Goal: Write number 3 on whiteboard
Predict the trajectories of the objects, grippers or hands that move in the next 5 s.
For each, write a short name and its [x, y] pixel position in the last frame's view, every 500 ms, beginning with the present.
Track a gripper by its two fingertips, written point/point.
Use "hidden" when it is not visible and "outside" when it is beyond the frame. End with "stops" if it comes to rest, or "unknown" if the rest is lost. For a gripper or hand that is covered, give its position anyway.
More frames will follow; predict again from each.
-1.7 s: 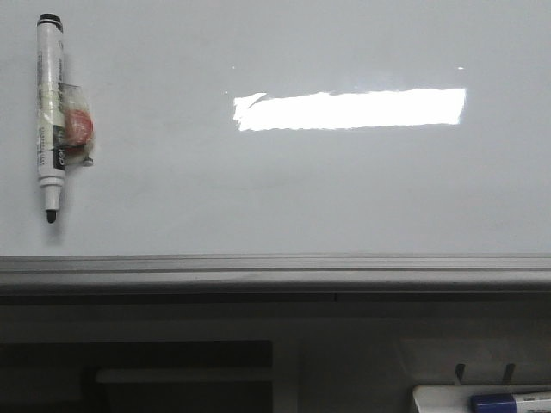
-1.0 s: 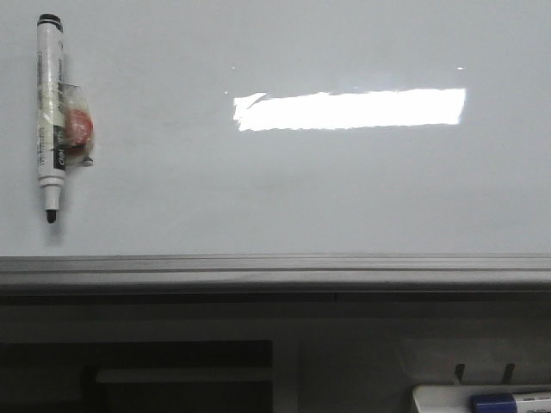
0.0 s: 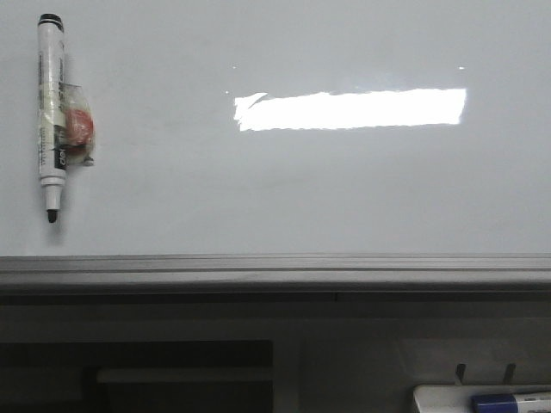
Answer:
black marker with taped red magnet: [53, 119] [53, 119] [53, 119] [53, 119] [53, 119] [53, 119] [53, 119] [56, 122] [74, 135] [112, 144] [136, 151]
left gripper: outside outside outside outside outside [66, 165]/[17, 163] [79, 169]/[28, 167] [92, 180]/[41, 177] [77, 211]/[41, 198] [83, 231]/[58, 195] [109, 231]/[87, 191]

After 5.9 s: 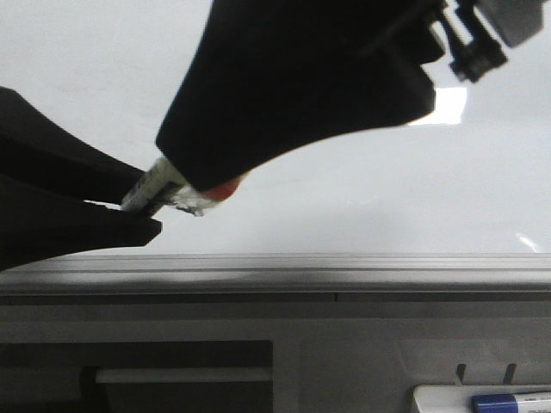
black marker with taped red magnet: [179, 165] [187, 159] [167, 130] [136, 90] [169, 59] [245, 2] [284, 18] [289, 57] [328, 102] [309, 144] [266, 117]
left gripper: [158, 231]/[140, 182] [158, 234]/[140, 185] [146, 205]/[126, 143] [108, 117]/[85, 63] [73, 50]/[54, 38] [67, 48]/[48, 35] [63, 44]/[44, 32] [62, 41]/[44, 29] [62, 40]/[43, 28] [62, 40]/[43, 28] [64, 46]/[45, 33]
right gripper: [177, 167]/[211, 151] [200, 143]/[218, 134] [182, 110]/[199, 103] [148, 70]/[167, 64] [146, 71]/[165, 65] outside outside outside [346, 87]/[358, 79] [323, 130]/[336, 122] [280, 101]/[294, 94]

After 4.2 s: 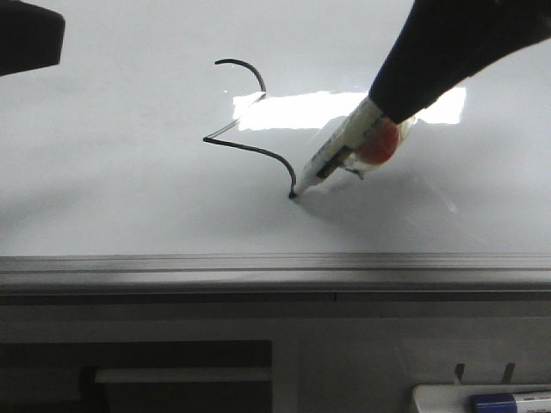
black marker with taped red magnet: [365, 124] [271, 157] [263, 89] [232, 69] [206, 56] [199, 63] [188, 65] [126, 77] [76, 90] [68, 100] [61, 110]
left gripper: [62, 40]/[43, 28] [62, 40]/[43, 28] [65, 50]/[46, 36] [138, 100]/[114, 46] [189, 147]/[161, 67] [180, 159]/[152, 99] [174, 143]/[143, 95] [131, 143]/[85, 73] [97, 144]/[39, 57] [97, 147]/[39, 60] [96, 151]/[40, 63]
right gripper: [384, 108]/[396, 100] [282, 145]/[296, 136] [279, 72]/[293, 65] [254, 44]/[268, 39] [231, 27]/[245, 23] [218, 38]/[234, 32] [218, 36]/[233, 30] outside outside outside outside

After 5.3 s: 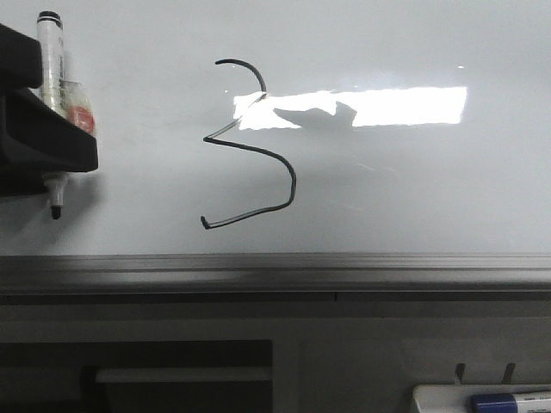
left gripper: [96, 153]/[40, 65] [72, 89]/[26, 116] outside outside outside outside outside outside outside outside outside

